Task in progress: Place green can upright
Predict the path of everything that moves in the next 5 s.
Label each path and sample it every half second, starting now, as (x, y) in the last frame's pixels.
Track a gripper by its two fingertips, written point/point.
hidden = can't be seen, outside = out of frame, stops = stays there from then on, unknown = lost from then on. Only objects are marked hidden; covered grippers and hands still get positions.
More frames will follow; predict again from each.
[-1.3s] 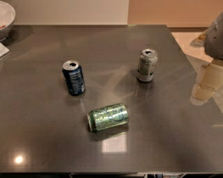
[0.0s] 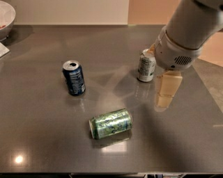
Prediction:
green can: (111, 124) (110, 122) (109, 120) (109, 118) (109, 119) (109, 120) (109, 121) (109, 122) (109, 121) (111, 109) (111, 99)
robot gripper: (160, 109)/(145, 56) (146, 120)/(128, 64) (134, 131)/(116, 74) (124, 140)/(108, 83) (118, 147)/(104, 89) (113, 152)/(101, 95) (111, 154)/(99, 98) (107, 141)/(101, 109) (106, 135)/(101, 113) (106, 121)/(101, 100) (105, 110)/(102, 88)

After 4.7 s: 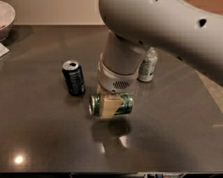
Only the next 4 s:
green can: (111, 104) (112, 96) (113, 93) (113, 95) (112, 97) (113, 98) (114, 100) (115, 101) (115, 99)
robot gripper: (106, 117)/(101, 95) (105, 106)/(102, 85) (105, 101)/(103, 81) (106, 102)/(107, 81) (107, 104)/(109, 81) (109, 104)/(113, 83) (111, 106)/(116, 84) (113, 106)/(118, 85) (113, 104)/(118, 84)

